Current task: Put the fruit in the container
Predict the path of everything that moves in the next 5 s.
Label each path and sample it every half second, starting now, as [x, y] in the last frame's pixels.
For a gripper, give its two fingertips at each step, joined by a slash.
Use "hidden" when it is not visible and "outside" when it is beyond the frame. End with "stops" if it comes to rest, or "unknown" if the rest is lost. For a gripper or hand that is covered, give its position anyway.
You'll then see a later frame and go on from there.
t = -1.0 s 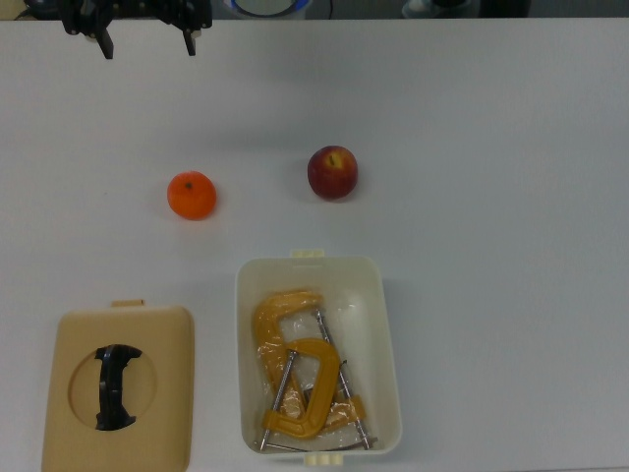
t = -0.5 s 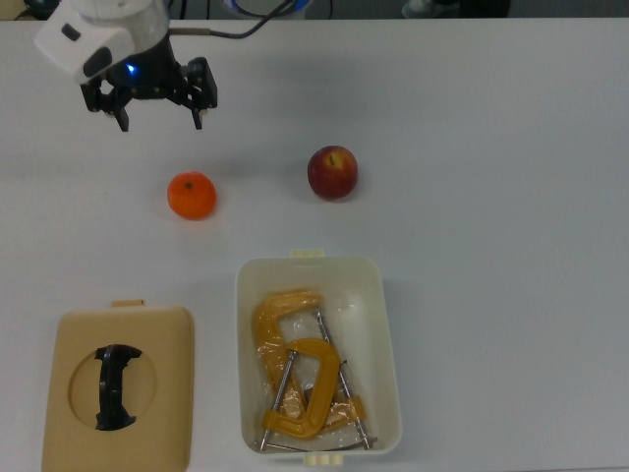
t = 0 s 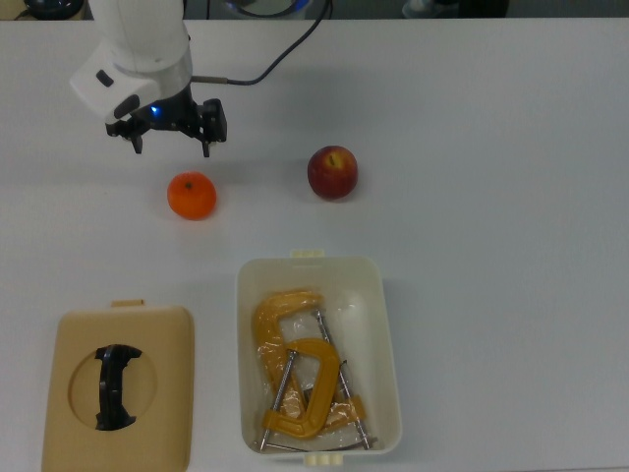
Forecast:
orange: [192, 196] [192, 195] [192, 195] [187, 181] [230, 222] [278, 280] [273, 316] stops
gripper: [144, 150]/[206, 153] [162, 185]/[219, 194] [174, 200]/[220, 209] [164, 179]/[217, 194] [212, 222]/[260, 249] [258, 270]/[302, 303] [255, 244]/[314, 278] [239, 134]/[307, 145] [284, 168]/[343, 175] [301, 176]/[353, 185] [305, 180]/[351, 188]

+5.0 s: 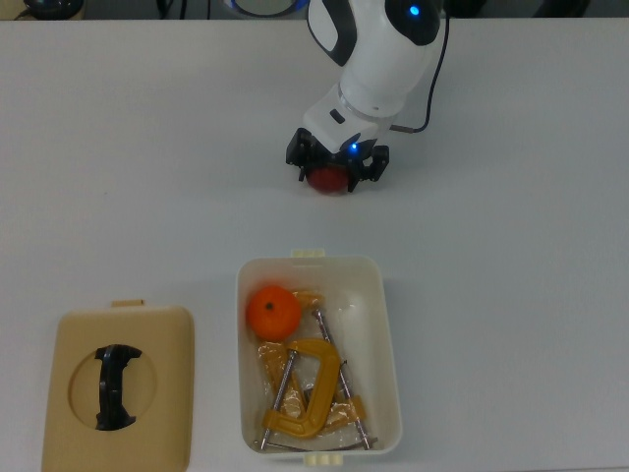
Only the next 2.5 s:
red apple: [328, 167] [321, 185] [297, 217] [311, 317] [336, 392] [339, 398]
gripper: [306, 180]/[351, 189] [294, 195]/[346, 210] [267, 219]/[319, 247] [265, 266]/[315, 306] [255, 239]/[314, 273] [206, 143]/[276, 153]

